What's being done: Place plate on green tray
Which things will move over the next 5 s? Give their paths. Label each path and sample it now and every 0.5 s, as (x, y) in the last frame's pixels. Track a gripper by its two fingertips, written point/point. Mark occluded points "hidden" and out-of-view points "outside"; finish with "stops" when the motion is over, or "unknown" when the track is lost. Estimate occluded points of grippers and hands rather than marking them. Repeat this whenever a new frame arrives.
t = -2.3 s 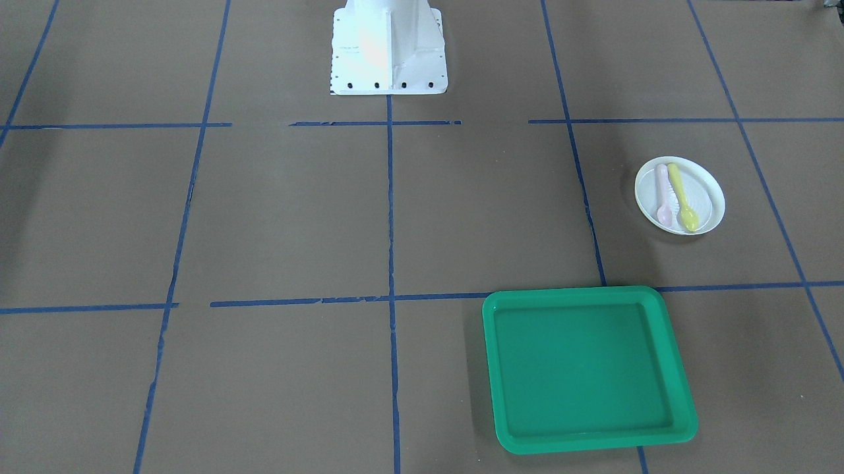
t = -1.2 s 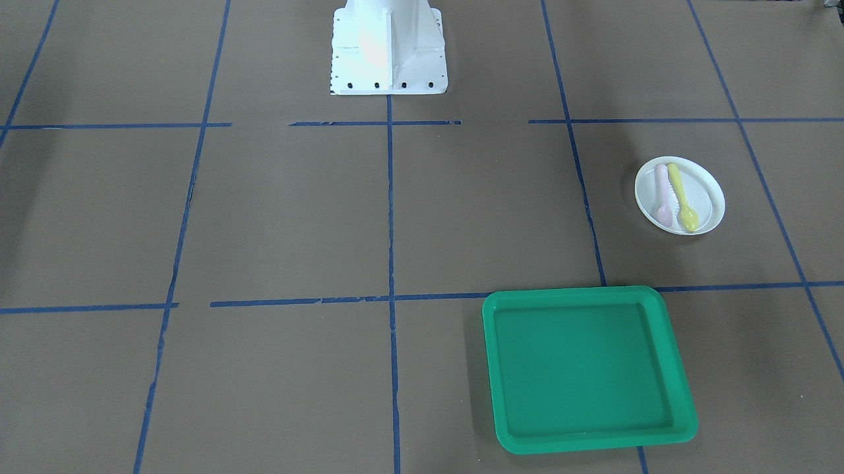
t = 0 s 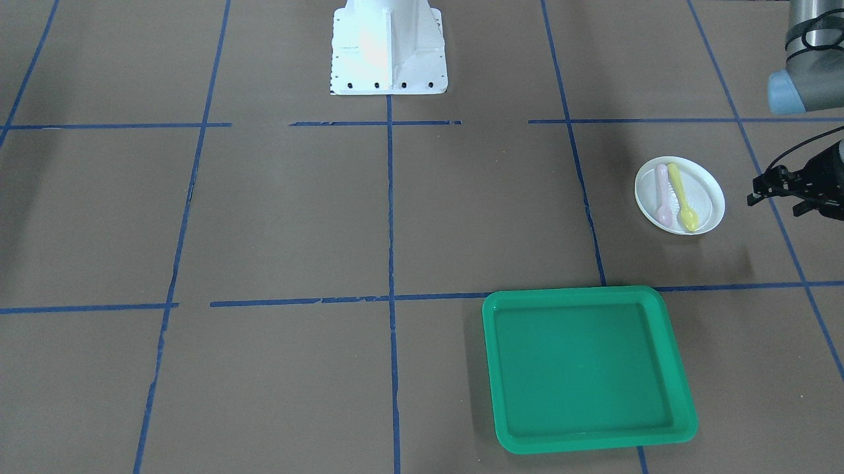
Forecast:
white plate: (679, 196) (679, 196) (679, 196) (679, 196) (679, 196) (681, 196) (687, 194) (697, 206) (694, 258) (656, 317) (623, 343)
yellow plastic spoon: (683, 199) (683, 199) (683, 199) (683, 199) (683, 199) (684, 198) (686, 197) (693, 208) (692, 257) (656, 314) (625, 339)
pink plastic spoon: (663, 196) (663, 196) (663, 196) (663, 196) (663, 196) (666, 197) (674, 200) (686, 217) (683, 270) (645, 331) (613, 357)
robot's left gripper: (792, 212)/(750, 202) (776, 212)/(737, 201) (760, 215)/(723, 202) (748, 220)/(712, 205) (728, 221)/(703, 210) (714, 216)/(706, 213) (705, 206)/(705, 206) (740, 207)/(739, 207) (748, 273)/(747, 273) (710, 327)/(709, 327) (667, 348)/(666, 347)

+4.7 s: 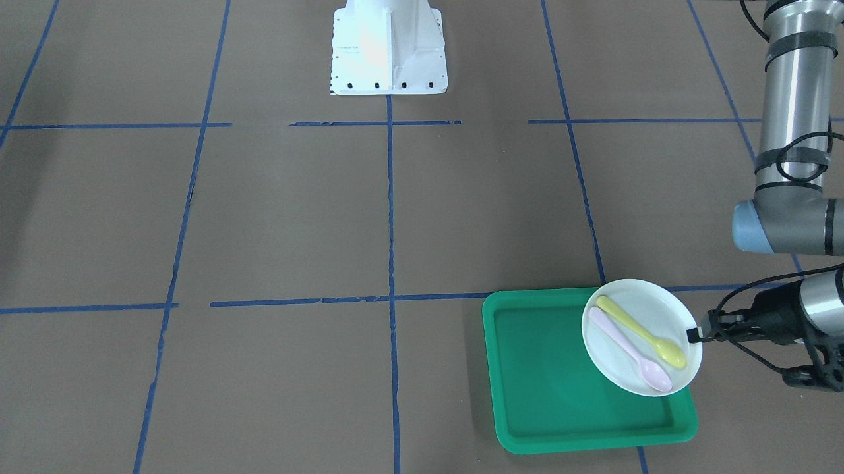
white plate: (642, 337) (613, 345) (583, 354) (575, 354) stops
yellow plastic spoon: (644, 333) (615, 341) (586, 350) (578, 347) stops
pink plastic spoon: (632, 352) (603, 359) (574, 367) (566, 368) stops
robot's left gripper: (691, 337)/(690, 336) (657, 352)/(656, 352) (630, 356)/(629, 356) (627, 353)/(617, 351) (682, 336)/(641, 329) (764, 292)/(723, 281) (825, 234)/(783, 220) outside/(805, 159) outside/(825, 127) stops

